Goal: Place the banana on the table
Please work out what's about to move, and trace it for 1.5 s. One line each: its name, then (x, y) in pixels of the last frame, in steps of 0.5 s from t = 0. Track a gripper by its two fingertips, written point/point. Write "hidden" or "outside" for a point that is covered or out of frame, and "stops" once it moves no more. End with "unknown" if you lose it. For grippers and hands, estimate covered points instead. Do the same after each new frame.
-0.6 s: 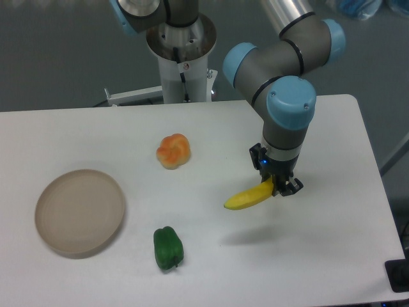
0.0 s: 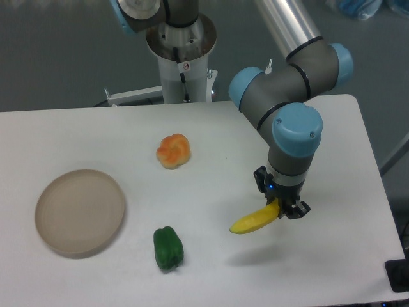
yellow banana: (256, 220) (260, 230) (251, 238) (244, 245)
robot gripper: (272, 204)/(282, 216) (276, 214)/(286, 226) (267, 223)/(276, 235) (259, 231)/(267, 242)

